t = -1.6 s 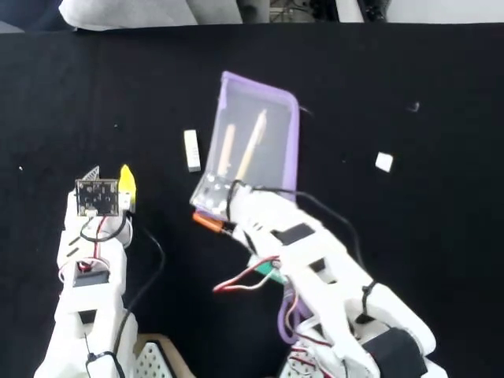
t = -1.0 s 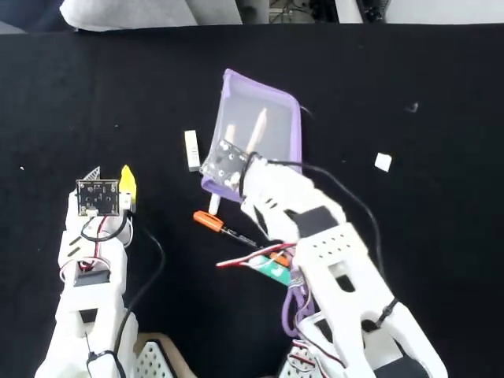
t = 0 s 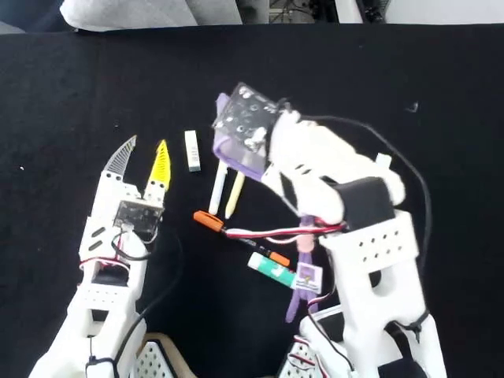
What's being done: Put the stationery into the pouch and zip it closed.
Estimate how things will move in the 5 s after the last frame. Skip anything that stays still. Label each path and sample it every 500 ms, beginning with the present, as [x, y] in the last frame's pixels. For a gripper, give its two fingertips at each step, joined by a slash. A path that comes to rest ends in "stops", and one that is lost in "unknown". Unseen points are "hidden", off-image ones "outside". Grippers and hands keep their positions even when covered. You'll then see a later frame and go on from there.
purple mesh zipper pouch: [261, 150] [271, 160] [282, 169] [289, 174] [287, 185] [285, 192] [285, 201] [286, 207] [286, 208] stops
left gripper: [135, 135]/[164, 139] [177, 145]/[206, 153] [218, 155]/[247, 166] [242, 171]/[269, 187] [257, 191]/[278, 215] [261, 195]/[280, 222] [251, 188]/[268, 213] [249, 191]/[264, 218] [261, 211]/[277, 242] [266, 213]/[280, 245] [266, 212]/[279, 243]
right gripper: [282, 178]/[289, 169] [296, 184]/[302, 175] [310, 190]/[316, 181] [319, 194]/[325, 185] [315, 206]/[320, 197] [310, 229]/[314, 220] [314, 237]/[317, 227] [318, 239]/[321, 230] [317, 241]/[320, 232] [313, 252]/[317, 243] [313, 255]/[316, 246]

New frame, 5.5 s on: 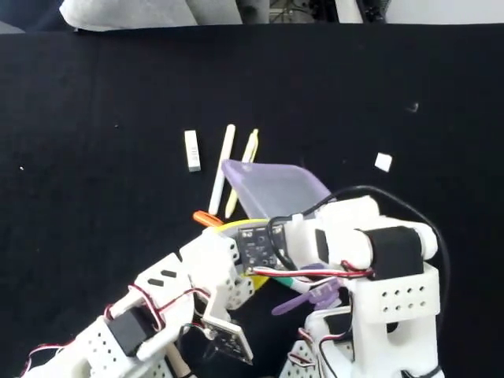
purple mesh zipper pouch: [282, 214] [284, 213] [286, 213] [285, 204] [278, 184] [245, 150] [210, 119] [187, 115] [163, 111] [148, 108] [144, 107]
white and green eraser: [192, 150] [192, 150] [192, 150] [192, 150] [192, 150] hidden hidden hidden hidden [183, 136] [186, 133]
left gripper: [274, 222]/[283, 245] [274, 223]/[283, 246] [275, 224]/[283, 247] [269, 216]/[278, 240] [253, 193]/[264, 216] [209, 165]/[226, 181] [165, 143]/[188, 150] [141, 145]/[166, 147] [118, 147]/[144, 145] [102, 149]/[130, 143] [99, 150]/[128, 143]
right gripper: [307, 257]/[310, 247] [308, 256]/[311, 247] [309, 255]/[312, 246] [309, 231]/[319, 199] [325, 198]/[340, 167] [318, 200]/[335, 168] [303, 213]/[321, 178] [285, 236]/[304, 203] [267, 258]/[287, 228] [256, 272]/[276, 246] [257, 272]/[271, 254]

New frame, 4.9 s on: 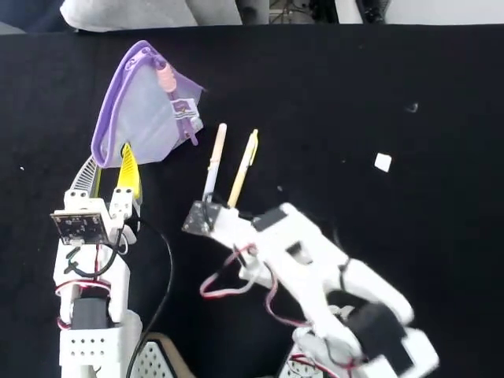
purple mesh zipper pouch: [144, 107] [146, 107] [154, 108] [178, 115] [210, 128] [212, 136] [219, 169] [223, 188] stops
green and white glue stick: hidden hidden hidden [241, 134] [211, 125] [195, 149] [211, 155] [239, 165] [266, 175] hidden [310, 216]
white and green eraser: [186, 133] [186, 133] [186, 132] [186, 131] hidden hidden hidden [193, 118] stops
left gripper: [99, 150]/[128, 143] [101, 149]/[129, 143] [111, 147]/[138, 143] [136, 149]/[161, 149] [165, 154]/[187, 156] [163, 154]/[187, 157] [155, 153]/[184, 156] [128, 161]/[160, 160] [89, 187]/[120, 180] [67, 213]/[95, 200] [27, 237]/[49, 217]
right gripper: [257, 272]/[272, 254] [258, 249]/[270, 234] [251, 188]/[267, 172] [222, 131]/[244, 114] [185, 116]/[213, 97] [171, 142]/[196, 122] [189, 149]/[213, 130] [219, 158]/[242, 143] [264, 182]/[286, 171] [282, 213]/[311, 197] [244, 228]/[276, 205]

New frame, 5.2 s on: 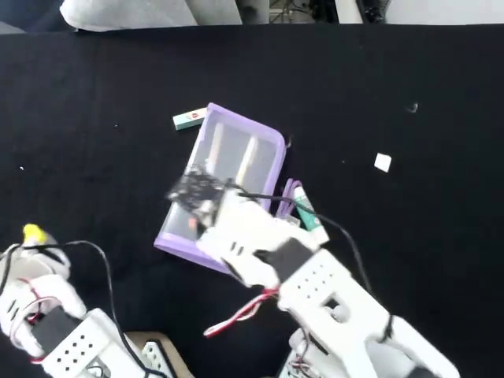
purple mesh zipper pouch: [222, 188] [222, 188] [226, 185] [243, 167] [269, 149] [274, 145] [275, 142] [274, 142] [280, 131] [279, 143] [276, 161]
green and white glue stick: [310, 216] [310, 216] [310, 216] [312, 216] [321, 215] [324, 215] [324, 215] [324, 215] hidden hidden hidden
left gripper: [9, 248]/[28, 225] [0, 267]/[3, 250] [0, 269]/[3, 253] [0, 269]/[5, 253] [0, 269]/[5, 254] [0, 269]/[5, 254] [0, 269]/[5, 254] [0, 269]/[5, 254] [25, 243]/[46, 226] [63, 212]/[91, 201] [102, 181]/[133, 178]
right gripper: [223, 235]/[250, 209] [197, 252]/[218, 224] [204, 257]/[220, 230] [222, 233]/[240, 209] [251, 211]/[271, 188] [267, 219]/[292, 188] [275, 213]/[297, 173] [273, 205]/[284, 186] [291, 176]/[299, 163] [304, 159]/[318, 141] [315, 146]/[335, 121]

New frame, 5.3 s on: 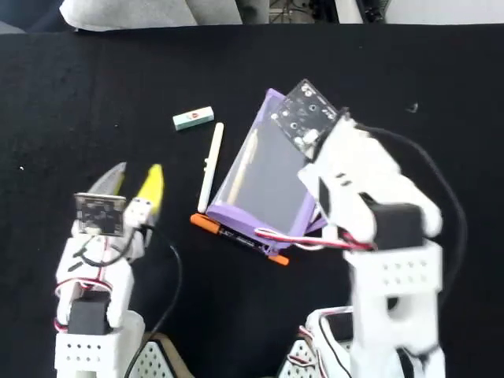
purple mesh zipper pouch: [274, 172] [274, 172] [274, 172] [280, 168] [301, 153] [308, 141] [311, 130] [313, 120] [308, 148] [303, 176] [291, 195]
green and white glue stick: [329, 217] [329, 217] [329, 217] [330, 217] [348, 218] hidden hidden hidden hidden hidden hidden
left gripper: [125, 162]/[158, 165] [58, 193]/[87, 178] [58, 195]/[87, 180] [58, 195]/[87, 180] [58, 195]/[87, 180] [69, 189]/[99, 178] [82, 182]/[113, 176] [95, 176]/[127, 173] [149, 181]/[185, 199] [202, 186]/[243, 225] [213, 201]/[253, 247]
right gripper: [321, 139]/[346, 109] [252, 198]/[278, 163] [235, 233]/[258, 198] [250, 226]/[270, 192] [281, 206]/[300, 172] [299, 183]/[314, 155] [313, 160]/[324, 140] [327, 137]/[334, 125] [328, 154]/[335, 141] [329, 172]/[337, 157] [313, 191]/[320, 177]

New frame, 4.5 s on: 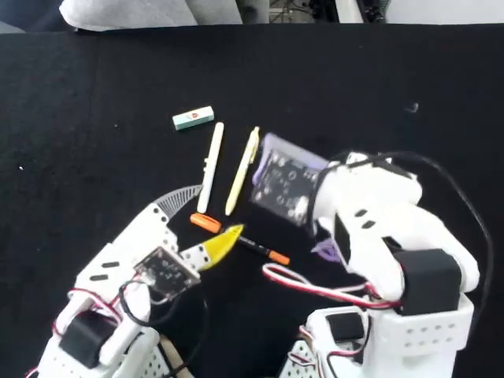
purple mesh zipper pouch: [303, 176] [291, 195] [276, 209] [272, 214] [276, 198] [272, 182] [254, 163] [232, 149] [235, 156] [247, 168] [252, 181]
left gripper: [202, 186]/[243, 225] [213, 201]/[253, 247] [231, 205]/[268, 258] [237, 198]/[264, 244] [237, 197]/[251, 226] [228, 191]/[236, 210] [205, 174]/[218, 185] [182, 166]/[199, 175] [179, 175]/[196, 184] [189, 186]/[205, 196] [196, 193]/[213, 205]
right gripper: [329, 172]/[337, 157] [313, 191]/[320, 177] [298, 209]/[301, 195] [288, 223]/[291, 209] [287, 229]/[291, 207] [298, 223]/[309, 182] [319, 206]/[346, 148] [302, 201]/[330, 151] [287, 190]/[324, 140] [276, 209]/[310, 160] [277, 224]/[309, 182]

